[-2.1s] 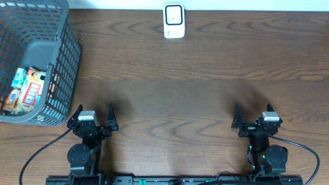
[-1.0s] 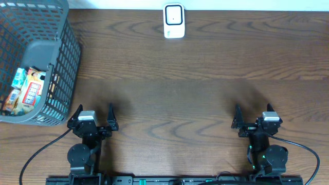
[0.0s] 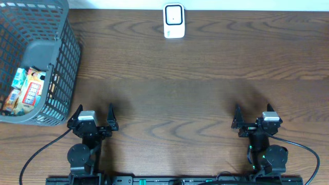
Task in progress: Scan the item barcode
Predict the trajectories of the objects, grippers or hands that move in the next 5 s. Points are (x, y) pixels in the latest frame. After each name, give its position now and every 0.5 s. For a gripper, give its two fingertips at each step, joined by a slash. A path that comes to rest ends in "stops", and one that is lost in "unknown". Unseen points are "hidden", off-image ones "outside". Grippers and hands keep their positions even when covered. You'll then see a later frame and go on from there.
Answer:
robot's left gripper: (83, 105)/(111, 105) (84, 105)/(112, 105) (86, 97)/(113, 110) (71, 87)/(96, 107) (101, 52)/(126, 68) (75, 58)/(110, 67) (27, 43)/(67, 44) outside/(21, 42) outside outside outside/(1, 60)

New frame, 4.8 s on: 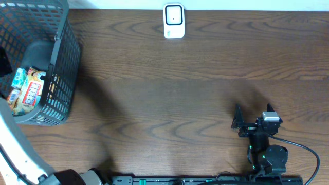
large white snack bag with printed front: (30, 92) (30, 92) (30, 92) (30, 92) (30, 92) (30, 92) (30, 92) (30, 92) (29, 88) (21, 72) (44, 71)
robot's left gripper: outside outside/(4, 63) outside/(9, 61) outside/(9, 60) outside/(18, 64) (14, 75)/(43, 74) (26, 89)/(52, 88) (27, 90)/(51, 92) (35, 91)/(36, 91) (11, 57)/(13, 57) outside

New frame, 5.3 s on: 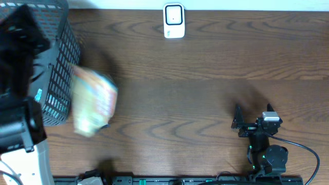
large white snack bag with printed front: (94, 100) (144, 118) (148, 119) (148, 119) (148, 119) (148, 119) (149, 119) (153, 121) (159, 107) (167, 71) (173, 38)
robot's left gripper: (29, 4)/(30, 3) (119, 49)/(130, 47) (120, 90)/(142, 93) (105, 90)/(128, 97) (107, 97)/(130, 107) (121, 97)/(141, 109) (128, 109)/(146, 119) (144, 111)/(158, 122) (148, 122)/(157, 127) (163, 86)/(164, 86) (171, 39)/(172, 39)

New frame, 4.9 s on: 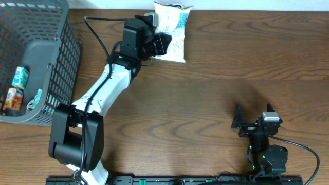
large white snack bag with printed front: (170, 33) (179, 52) (181, 60) stops
robot's left gripper: (169, 36)/(171, 36) (181, 55)/(183, 55) (172, 48)/(183, 47) (82, 27)/(101, 24) outside/(11, 11) outside outside outside (16, 96)/(32, 81) (20, 97)/(34, 82) (3, 94)/(22, 74)

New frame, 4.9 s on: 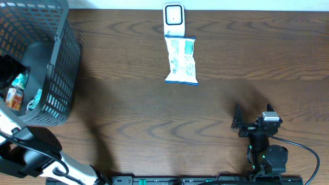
crumpled teal packet: (38, 100) (38, 100) (38, 100) hidden (33, 94) (11, 70) (63, 35) (153, 37) (199, 58) (214, 62) (216, 62)
robot's left gripper: (2, 93)/(21, 73) (16, 102)/(36, 81) (30, 112)/(48, 91) (39, 112)/(51, 97) (43, 106)/(45, 103) outside (56, 22)/(58, 20) (159, 33)/(161, 32) (187, 52)/(199, 49) (149, 21)/(163, 15) outside/(13, 38)

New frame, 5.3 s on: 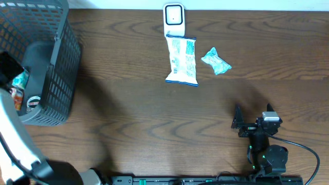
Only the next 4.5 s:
small orange pack: (14, 99) hidden hidden hidden hidden hidden hidden (153, 21) (198, 49) (199, 55)
robot's left gripper: outside/(8, 64) outside/(19, 79) (1, 89)/(23, 89) (5, 99)/(22, 98) (9, 101)/(18, 100) (2, 92)/(4, 92) outside (173, 26)/(174, 26) (193, 49)/(204, 49) (158, 19)/(181, 19)

